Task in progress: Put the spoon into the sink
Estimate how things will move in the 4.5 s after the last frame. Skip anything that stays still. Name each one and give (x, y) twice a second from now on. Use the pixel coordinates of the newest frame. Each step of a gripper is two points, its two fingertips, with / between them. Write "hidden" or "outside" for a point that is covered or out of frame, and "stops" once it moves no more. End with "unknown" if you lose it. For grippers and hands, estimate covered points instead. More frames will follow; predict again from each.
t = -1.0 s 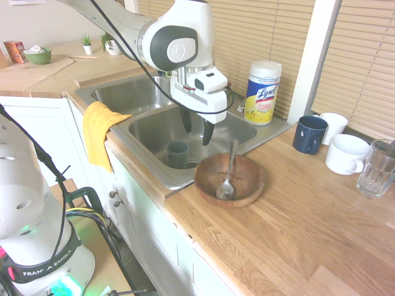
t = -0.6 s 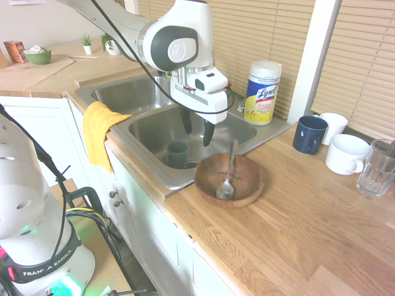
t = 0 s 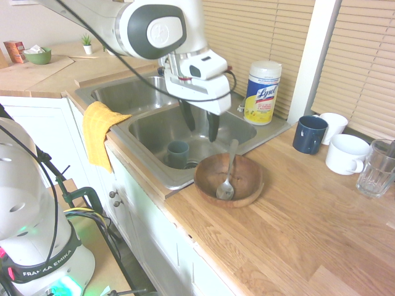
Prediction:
metal spoon: (229, 173) (229, 173) (229, 173) (230, 173) (232, 175) (233, 174) (234, 163) (215, 123) (196, 123) (197, 154)
robot gripper: (193, 131)/(212, 142) (204, 149)/(226, 164) (211, 163)/(235, 178) (227, 171)/(244, 180) (231, 175)/(239, 179) (233, 176)/(237, 178) (236, 164)/(239, 166) (214, 124)/(218, 125) (194, 124)/(198, 126) (196, 155)/(199, 156)

